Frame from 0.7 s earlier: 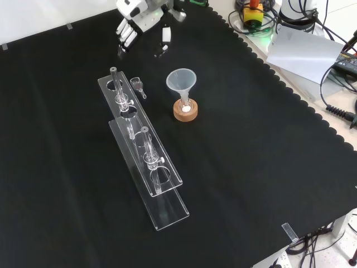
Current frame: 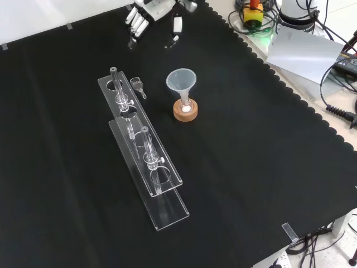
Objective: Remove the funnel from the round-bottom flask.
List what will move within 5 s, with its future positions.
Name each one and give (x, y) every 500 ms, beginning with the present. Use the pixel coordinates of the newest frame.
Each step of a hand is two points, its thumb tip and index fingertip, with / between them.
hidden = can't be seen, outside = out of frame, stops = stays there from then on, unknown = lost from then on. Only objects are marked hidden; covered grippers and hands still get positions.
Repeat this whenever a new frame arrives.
translucent plastic funnel: (182, 85) (182, 85) (182, 85) (182, 85) (182, 85) (182, 85) (182, 85) (182, 85) (182, 85) (182, 81) (183, 76)
white five-fingered robot hand: (167, 47)/(131, 48) (185, 50)/(145, 56) (203, 53)/(160, 64) (206, 61)/(163, 76) (206, 68)/(165, 86) (204, 73)/(164, 94) (203, 76)/(166, 97) (201, 77)/(169, 98) (199, 77)/(172, 99) (199, 74)/(172, 95) (199, 70)/(172, 90)

